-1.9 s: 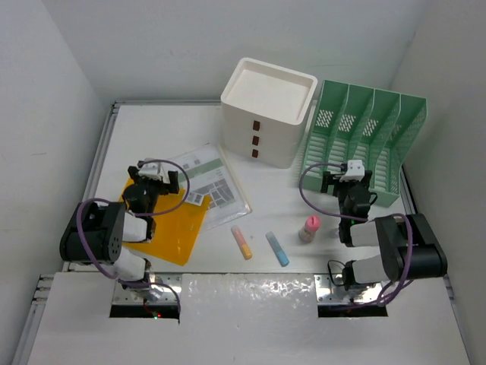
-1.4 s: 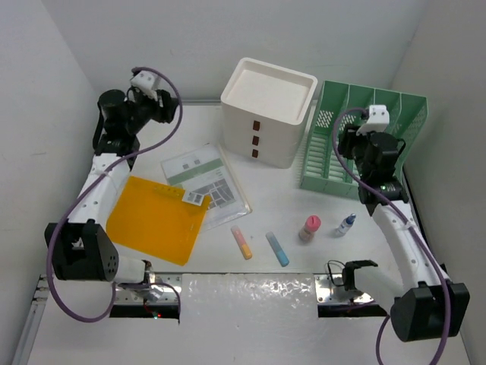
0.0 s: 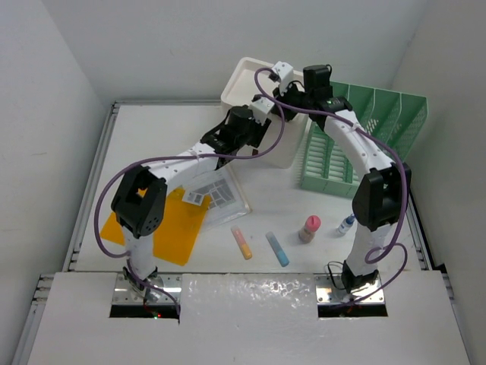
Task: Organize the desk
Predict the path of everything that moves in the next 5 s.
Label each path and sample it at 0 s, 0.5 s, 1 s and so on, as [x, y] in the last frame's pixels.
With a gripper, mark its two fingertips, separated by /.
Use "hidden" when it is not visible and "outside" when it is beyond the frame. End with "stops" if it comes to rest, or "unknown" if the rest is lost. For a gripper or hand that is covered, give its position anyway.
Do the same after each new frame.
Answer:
white top drawer: [264, 113] [265, 112] [265, 112] [267, 111] [270, 110] [270, 110] [267, 121] [263, 135] stops
robot's left gripper: [252, 125]/[262, 131] [255, 130]/[256, 130] [254, 129]/[261, 133] [255, 126]/[264, 132] [263, 123]/[264, 124] [261, 123]/[262, 124] [257, 133]/[258, 134] [243, 156]/[246, 159] [217, 137]/[236, 165] [216, 155]/[232, 183] [220, 160]/[235, 187]
robot's right gripper: [272, 111]/[273, 110] [273, 110]/[280, 105] [300, 96]/[324, 94] [304, 98]/[321, 98] [313, 94]/[316, 94] [314, 94]/[317, 94] [313, 95]/[317, 95] [314, 95]/[317, 95] [299, 101]/[328, 101] [312, 180]/[337, 174] [302, 222]/[325, 215]

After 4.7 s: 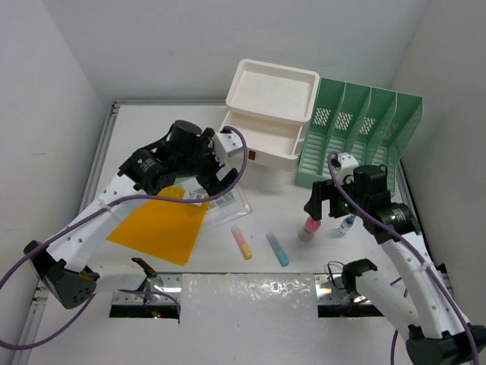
pink-capped pencil tube: [309, 229] [309, 229] [306, 226] [283, 187] hidden hidden [268, 130] [275, 132] [277, 134] [277, 139] [278, 139]
robot's left gripper: [218, 160]/[233, 188] [220, 160]/[235, 187] [222, 163]/[236, 189] [253, 181]/[254, 214] [261, 170]/[266, 193] [249, 154]/[254, 168] [261, 118]/[260, 136] [259, 81]/[268, 111] [227, 113]/[245, 128] [242, 155]/[257, 167] [247, 158]/[259, 168]
robot's right gripper: [305, 207]/[330, 200] [301, 226]/[323, 219] [304, 223]/[314, 220] [281, 179]/[289, 176] [262, 173]/[267, 169] [271, 163]/[292, 154] [307, 159]/[338, 152] [302, 154]/[332, 147] [309, 91]/[324, 90] [305, 103]/[322, 102] [309, 95]/[321, 95]

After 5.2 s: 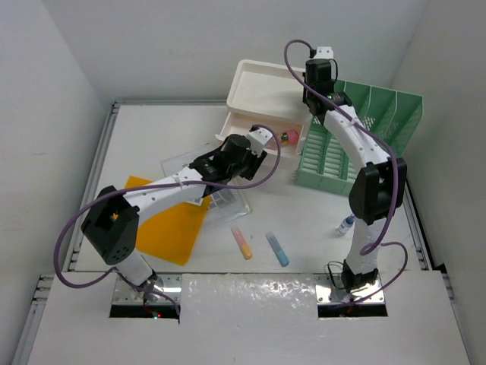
white top drawer: [263, 138] [269, 131] [275, 118] [272, 112] [270, 113] [270, 113] [270, 113] [271, 113] [270, 113] [268, 116] [267, 116]
white middle drawer: hidden hidden [272, 129] [269, 131] [268, 132] [268, 132] [268, 132] [269, 132] [267, 138] [259, 156] [257, 159]
pink-capped pencil tube: [279, 139] [285, 133] [291, 125] hidden hidden hidden hidden hidden hidden hidden hidden
robot's left gripper: [248, 158]/[256, 164] [262, 154]/[263, 155] [274, 145]/[275, 146] [268, 127]/[273, 130] [247, 135]/[259, 145] [249, 150]/[263, 159] [254, 140]/[268, 147] [261, 141]/[265, 143] [261, 144]/[262, 145] [249, 170]/[250, 171] [246, 187]/[245, 213]

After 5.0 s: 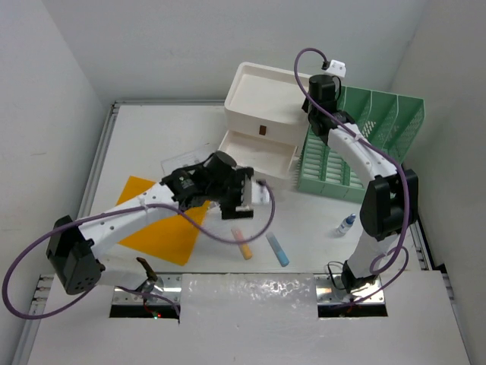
orange highlighter: [241, 243] [241, 243] [243, 241] [272, 155] hidden [258, 156] [258, 156] [258, 156] hidden [257, 158] [257, 158]
blue highlighter: [277, 249] [277, 249] [277, 249] [277, 249] [277, 249] [277, 249] hidden hidden hidden [285, 161] [285, 161]
robot's left gripper: [246, 187]/[245, 213] [249, 228]/[233, 248] [247, 246]/[244, 250] [275, 157]/[274, 164] [272, 126]/[272, 156] [287, 216]/[270, 245] [283, 247]/[268, 263] [275, 225]/[272, 230] [273, 147]/[271, 158] [266, 87]/[284, 118] [247, 170]/[257, 183]

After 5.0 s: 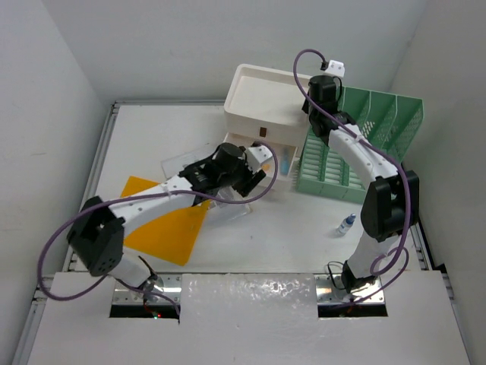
white middle drawer: [257, 161] [257, 161] [259, 157] [263, 148] [267, 135] stops
robot's left gripper: [247, 170]/[257, 183] [245, 177]/[255, 188] [249, 178]/[250, 178] [260, 170]/[261, 171] [262, 143]/[263, 145] [249, 144]/[268, 161] [250, 164]/[262, 174] [258, 156]/[269, 163] [257, 153]/[266, 159] [259, 153]/[260, 154] [250, 151]/[250, 152]

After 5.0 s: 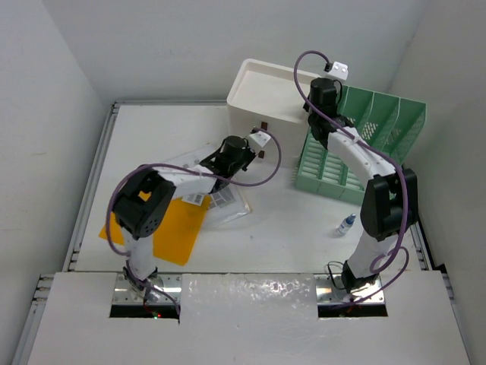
white bottom drawer: [265, 148] [265, 148] [265, 147] [266, 147] [266, 146] [265, 150] [261, 157] [257, 165] stops
robot's left gripper: [248, 150]/[249, 151] [255, 149]/[264, 157] [253, 149]/[266, 157] [253, 149]/[265, 155] [260, 149]/[261, 150] [260, 150]/[261, 151] [253, 162]/[254, 163] [239, 167]/[251, 183] [247, 150]/[260, 174] [230, 174]/[242, 198] [232, 174]/[243, 199]
robot's right gripper: [313, 97]/[317, 98] [313, 97]/[316, 98] [313, 97]/[316, 98] [314, 96]/[317, 97] [315, 96]/[318, 97] [315, 96]/[318, 97] [313, 96]/[316, 97] [308, 97]/[313, 98] [312, 125]/[343, 120] [334, 197]/[366, 194] [332, 223]/[356, 221]

